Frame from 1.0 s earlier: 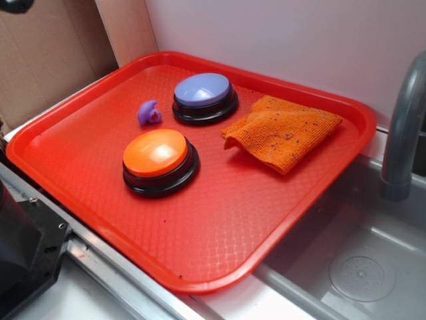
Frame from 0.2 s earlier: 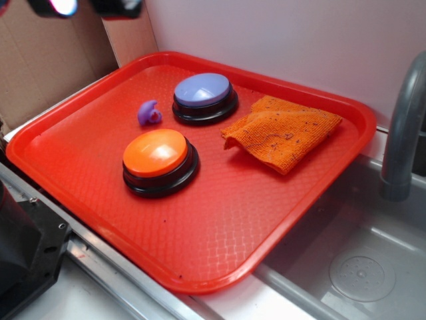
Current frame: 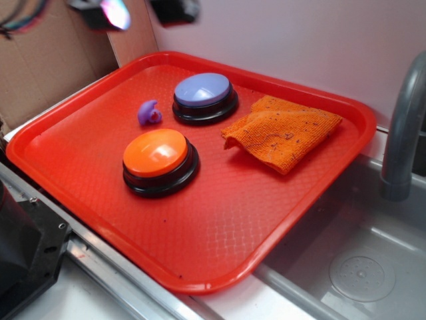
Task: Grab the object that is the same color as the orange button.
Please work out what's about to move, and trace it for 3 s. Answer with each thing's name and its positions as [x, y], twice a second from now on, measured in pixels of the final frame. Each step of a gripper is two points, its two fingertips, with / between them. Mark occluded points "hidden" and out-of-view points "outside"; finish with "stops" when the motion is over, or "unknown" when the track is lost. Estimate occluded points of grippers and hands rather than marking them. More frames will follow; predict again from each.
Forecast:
orange cloth: [282, 133] [284, 135] [286, 137] [285, 145] [272, 139] [214, 93] [162, 37]
robot's right gripper: [112, 29]/[166, 24] [213, 100]/[264, 91] [249, 132]/[299, 130] [262, 147]/[299, 149] [251, 123]/[269, 125] [209, 80]/[224, 83] [121, 1]/[134, 4]

